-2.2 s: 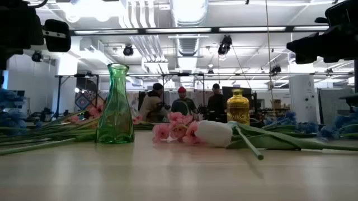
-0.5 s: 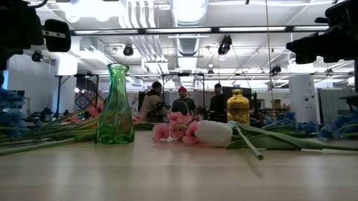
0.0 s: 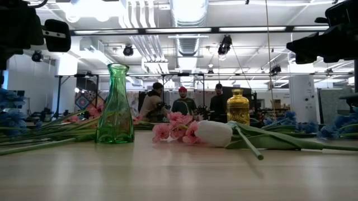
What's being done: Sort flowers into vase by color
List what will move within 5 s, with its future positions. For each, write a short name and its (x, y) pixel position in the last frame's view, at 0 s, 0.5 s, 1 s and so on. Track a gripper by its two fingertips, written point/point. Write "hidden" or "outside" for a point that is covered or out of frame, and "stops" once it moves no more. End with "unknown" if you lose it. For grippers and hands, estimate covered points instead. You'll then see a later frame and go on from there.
robot's left gripper: (29, 13)/(29, 13) outside outside outside (94, 5)/(94, 5) (48, 44)/(48, 44) (34, 71)/(34, 71) (26, 128)/(31, 128) (55, 128)/(65, 128) (56, 132)/(63, 132) (40, 135)/(47, 135)
robot's right gripper: (293, 56)/(288, 57) (292, 54)/(287, 56) (287, 43)/(285, 46) (285, 38)/(283, 41) (283, 21)/(281, 25) (276, 37)/(274, 40) (273, 42)/(272, 45) stops

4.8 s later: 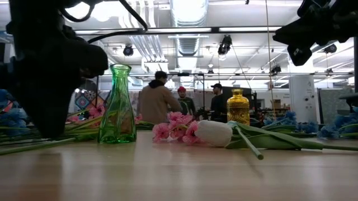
white tulip with green stem: (70, 140) (70, 140) (69, 138) (69, 136) (68, 136) (67, 136) (67, 137) (67, 137) (66, 129) (67, 98) (73, 51)
robot's left gripper: (48, 134)/(55, 134) (40, 140)/(47, 140) (38, 146)/(41, 146) (38, 145)/(38, 145) (15, 123)/(15, 123) outside (16, 127)/(22, 125) (33, 144)/(37, 146) (30, 140)/(30, 140) (25, 95)/(25, 95) (41, 46)/(41, 46)

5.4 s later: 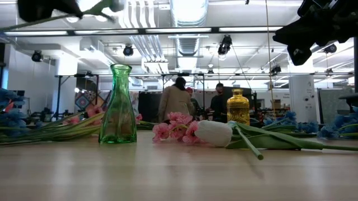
white tulip with green stem: (77, 13) (96, 12) (114, 12) (133, 11) (128, 13) (125, 16) (122, 18) (117, 21) (112, 23) (106, 23) (102, 23)
robot's left gripper: (83, 17)/(83, 17) outside outside outside outside outside outside outside (114, 2)/outside outside outside

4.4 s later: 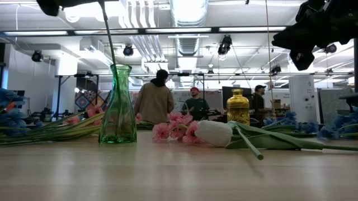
robot's right gripper: (272, 49)/(272, 52) (272, 49)/(272, 52) (273, 49)/(272, 52) (285, 69)/(285, 72) (299, 89)/(300, 90) (302, 78)/(303, 79) (329, 80)/(332, 83) (338, 80)/(351, 86) outside outside outside

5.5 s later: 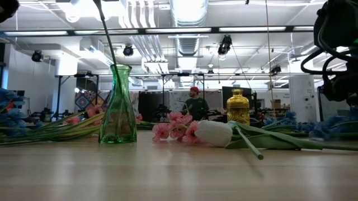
blue flower bunch: (337, 127) (340, 126) (340, 113) (300, 56) (257, 19) (231, 17) (236, 18) (242, 18) (243, 21) (242, 28) (241, 34)
robot's right gripper: outside outside outside (326, 58)/(327, 60) (244, 22)/(244, 24) (217, 17)/(217, 18) (231, 29)/(232, 30) (236, 28)/(238, 29) (237, 34)/(238, 34) (236, 37)/(237, 38) (236, 39)/(237, 39)

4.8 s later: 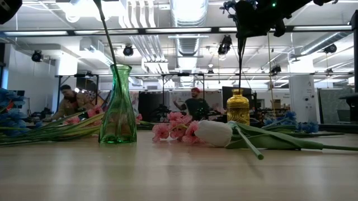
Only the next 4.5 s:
blue flower bunch: (242, 29) (240, 41) (239, 53) (237, 62) (235, 64) stops
robot's right gripper: (237, 37)/(238, 38) (234, 44)/(235, 44) (232, 45)/(237, 46) (231, 48)/(242, 50) (237, 50)/(250, 54) (243, 49)/(256, 53) (245, 51)/(259, 56) stops

